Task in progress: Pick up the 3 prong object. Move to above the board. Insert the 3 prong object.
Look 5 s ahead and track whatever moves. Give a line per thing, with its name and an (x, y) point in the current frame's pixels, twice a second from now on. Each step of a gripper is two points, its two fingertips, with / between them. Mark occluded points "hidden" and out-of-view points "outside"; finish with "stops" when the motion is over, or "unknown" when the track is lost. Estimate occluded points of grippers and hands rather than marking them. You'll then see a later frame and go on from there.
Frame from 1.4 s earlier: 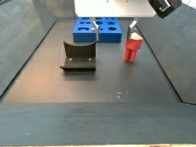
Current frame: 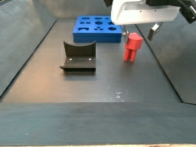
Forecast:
red three-prong object: (133, 46) (135, 46) (136, 46) (138, 41) (140, 35) (143, 27) (146, 14) (149, 1) (149, 1) hidden hidden
gripper: (127, 42)/(148, 40) (132, 43)/(141, 42) (132, 43)/(141, 42) (133, 43)/(142, 42) (134, 35)/(144, 34) (137, 22)/(147, 22) (141, 7)/(151, 7) outside outside outside outside

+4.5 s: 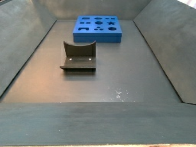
red three-prong object: hidden hidden hidden hidden (105, 2) (103, 4) (101, 9) (101, 14) (101, 15) (100, 18) (99, 20)
gripper: outside outside outside outside outside outside (97, 6)/(104, 6) (96, 10)/(103, 9) (96, 12)/(103, 11) (96, 13)/(103, 12) (94, 18)/(101, 17)

